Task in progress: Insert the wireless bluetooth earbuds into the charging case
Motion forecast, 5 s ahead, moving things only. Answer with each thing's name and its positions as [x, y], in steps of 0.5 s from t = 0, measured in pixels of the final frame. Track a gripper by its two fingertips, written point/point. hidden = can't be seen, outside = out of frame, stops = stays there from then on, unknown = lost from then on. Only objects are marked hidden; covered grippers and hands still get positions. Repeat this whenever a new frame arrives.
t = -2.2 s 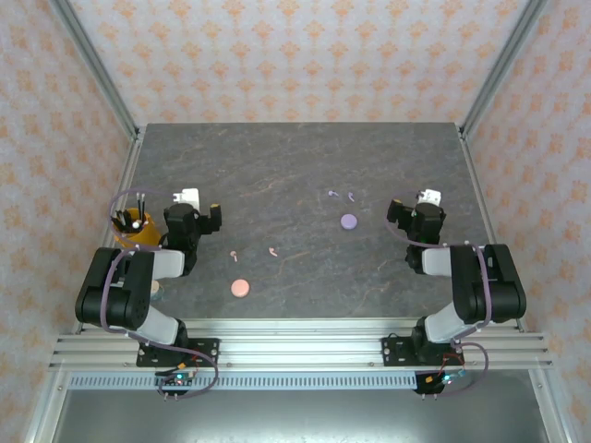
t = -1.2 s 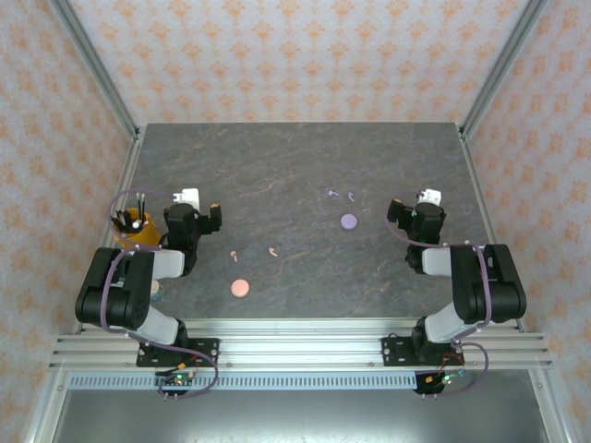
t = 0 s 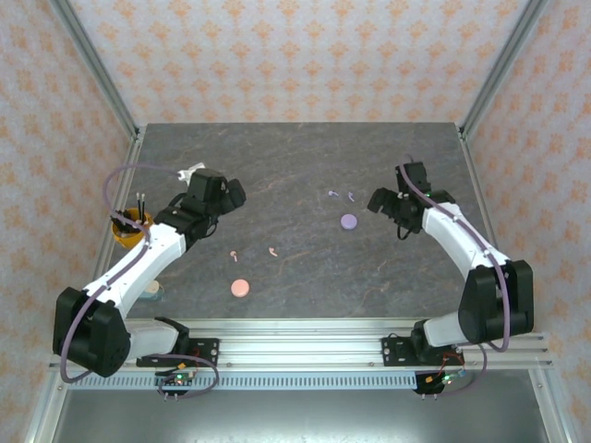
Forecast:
robot's left gripper: [203, 203]/[234, 189] [236, 207]/[266, 193] [245, 207]/[276, 193] [252, 206]/[280, 189] [259, 205]/[285, 187] [265, 212]/[291, 193] [267, 212]/[293, 194] [271, 211]/[296, 193] [297, 231]/[322, 221] [324, 229]/[345, 223] [329, 224]/[346, 219]
robot's right gripper: [377, 205]/[405, 219] [343, 218]/[371, 224] [337, 217]/[363, 220] [339, 218]/[362, 221] [341, 222]/[362, 226] [341, 222]/[362, 226] [343, 222]/[358, 224] [344, 221]/[357, 225] [345, 211]/[356, 220] [341, 209]/[351, 219] [339, 206]/[349, 217]

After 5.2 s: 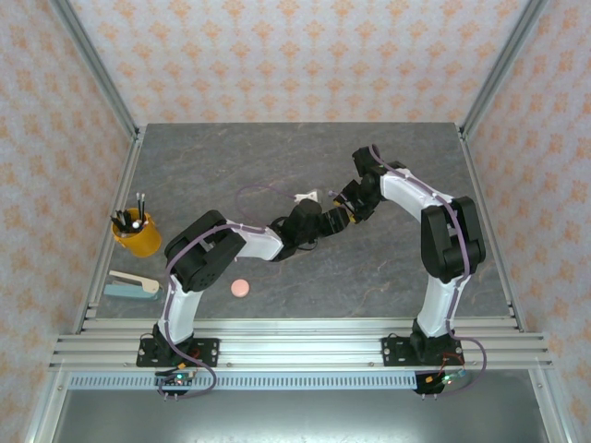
purple charging case: [344, 211] [344, 209] [344, 209] [344, 207] [338, 199] [329, 187] [325, 182] [326, 183] [327, 184] [330, 181] [331, 179]
robot's left gripper: [330, 221]/[346, 215] [333, 214]/[346, 208] [336, 212]/[344, 208] [337, 210]/[341, 208] [333, 211]/[337, 209] [320, 185]/[324, 184] [324, 186]/[327, 186] [322, 187]/[326, 186] [324, 187]/[328, 186] [330, 179]/[333, 179] [330, 181]/[333, 180]
robot's right gripper: [339, 206]/[349, 217] [336, 205]/[346, 216] [335, 205]/[343, 217] [335, 203]/[344, 216] [357, 173]/[368, 196] [353, 181]/[365, 198] [335, 183]/[346, 195] [333, 186]/[344, 198] [344, 188]/[354, 200] [343, 189]/[350, 197] [344, 187]/[350, 194]

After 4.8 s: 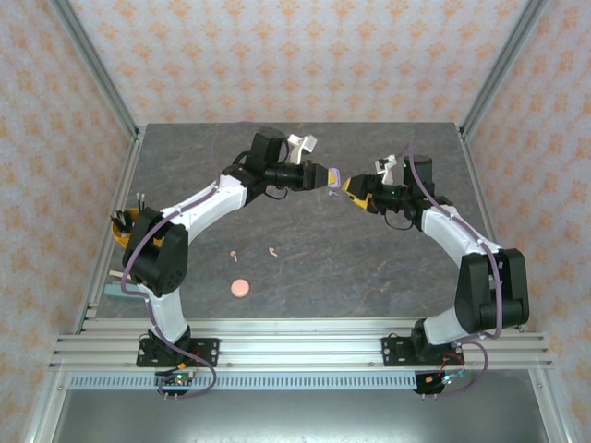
purple charging case: [331, 178] [331, 179] [332, 179] [333, 178] [332, 179] [331, 180] [331, 179] [333, 177] [330, 180] [322, 187] [317, 193]
robot's left gripper: [330, 180]/[333, 179] [330, 181]/[333, 181] [331, 183]/[334, 182] [332, 180]/[335, 179] [331, 181]/[334, 180] [331, 181]/[334, 181] [330, 181]/[333, 181] [330, 184]/[340, 184] [308, 171]/[324, 169] [300, 176]/[314, 177] [302, 191]/[313, 190]
robot's right gripper: [343, 188]/[350, 196] [343, 187]/[349, 194] [339, 184]/[344, 190] [339, 185]/[343, 190] [337, 182]/[341, 187] [338, 185]/[338, 185] [337, 184]/[338, 184] [340, 182]/[340, 182] [339, 181]/[339, 181] [331, 189]/[331, 189] [325, 194]/[325, 194]

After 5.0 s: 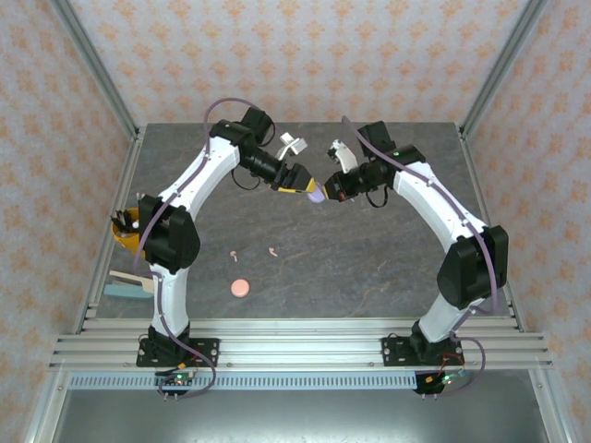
purple charging case: [317, 193] [312, 194] [311, 196] [311, 196] [312, 196] [311, 198] [309, 201] hidden [323, 178] stops
robot's left gripper: [302, 191]/[314, 190] [303, 199]/[312, 197] [307, 207]/[313, 205] [307, 207]/[312, 206] [309, 205]/[313, 203] [310, 204]/[312, 204] [300, 207]/[303, 207] [296, 190]/[302, 192] [322, 180]/[327, 183] [333, 185]/[336, 191] [321, 172]/[326, 177]
robot's right gripper: [325, 193]/[325, 193] [320, 194]/[320, 194] [318, 196]/[318, 196] [318, 196]/[318, 196] [318, 196]/[318, 196] [317, 196]/[325, 192] [342, 185]/[359, 187] [360, 191]/[377, 200] [368, 183]/[383, 194] [360, 181]/[374, 191] [355, 178]/[369, 188]

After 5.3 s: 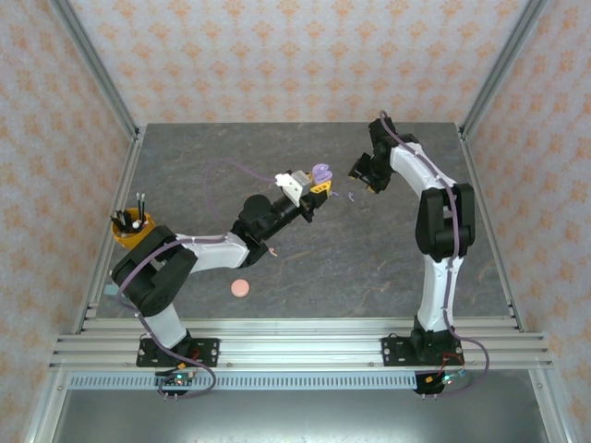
purple earbud: [351, 197] [351, 197] [351, 197] [351, 197] [351, 197] [352, 198] [355, 202] [357, 212] [358, 222] [360, 230] [360, 233]
robot's right gripper: [354, 179]/[367, 187] [350, 186]/[362, 192] [346, 192]/[358, 195] [346, 194]/[357, 197] [348, 194]/[355, 196] [351, 194]/[353, 195] [357, 195]/[360, 196] [358, 200]/[360, 201] [360, 219]/[362, 220] [358, 228]/[363, 229] [357, 228]/[365, 230]

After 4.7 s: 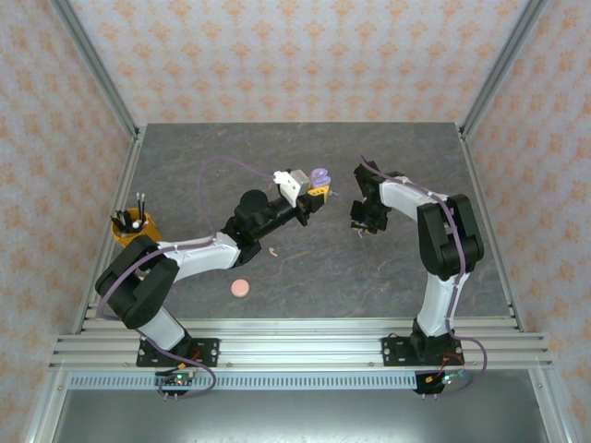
robot's right gripper: [358, 228]/[365, 230] [358, 228]/[364, 230] [357, 228]/[364, 230] [359, 229]/[363, 230] [355, 231]/[357, 231] [352, 228]/[361, 232] [344, 235]/[356, 239] [347, 230]/[357, 234] stops

